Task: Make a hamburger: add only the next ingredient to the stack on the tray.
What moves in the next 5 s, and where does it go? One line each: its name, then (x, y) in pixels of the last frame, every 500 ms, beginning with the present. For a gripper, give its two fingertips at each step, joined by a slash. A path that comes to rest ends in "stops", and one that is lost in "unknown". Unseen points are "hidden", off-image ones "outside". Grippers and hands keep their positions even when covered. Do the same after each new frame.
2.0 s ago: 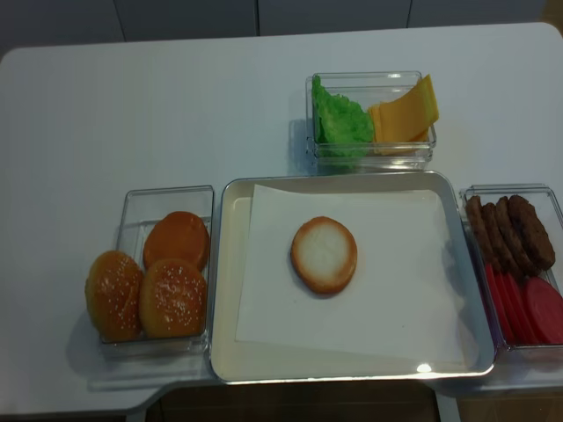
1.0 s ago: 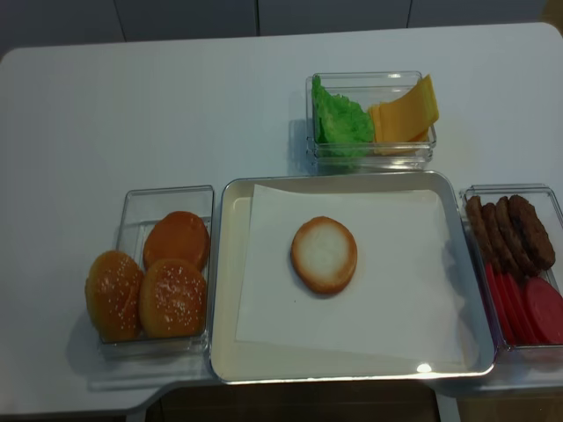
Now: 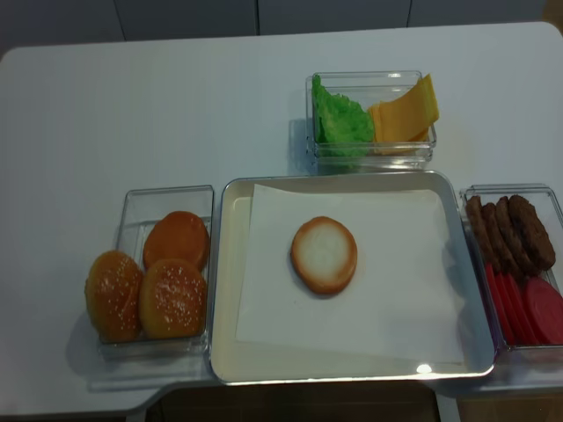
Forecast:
green lettuce leaf: (334, 121) (334, 121) (334, 121) (334, 121) (334, 121) (334, 121) (334, 118) (332, 108) (334, 65) (355, 107) (349, 199)
black robot gripper: outside (514, 126)/(533, 136) (435, 60)/(459, 68) (363, 52)/(384, 54) (346, 69)/(362, 71) (330, 87)/(340, 88) (319, 95)/(326, 96) (321, 85)/(327, 86) (334, 39)/(340, 40) (353, 79)/(360, 80) (347, 172)/(354, 173)

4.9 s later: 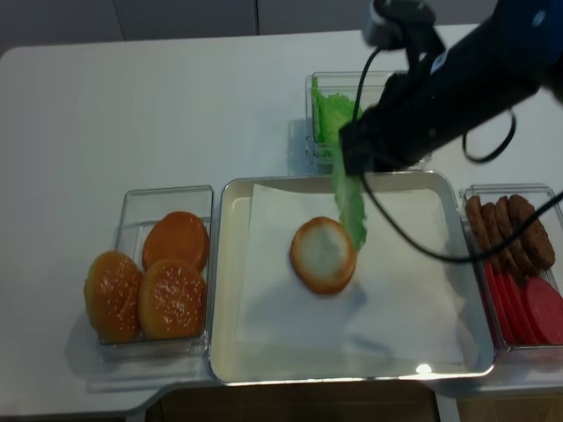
green lettuce leaf: (348, 194) (350, 214) (363, 212) (361, 225) (352, 238) (345, 246) (341, 249) (331, 251) stops
black robot gripper: (347, 169)/(354, 169) (349, 182)/(356, 184) (359, 183)/(365, 185) (357, 197)/(363, 199) (341, 212)/(348, 213) (327, 225)/(334, 223) (325, 230)/(336, 227) (336, 227)/(356, 222) (426, 202)/(453, 196) (508, 212)/(537, 211) outside

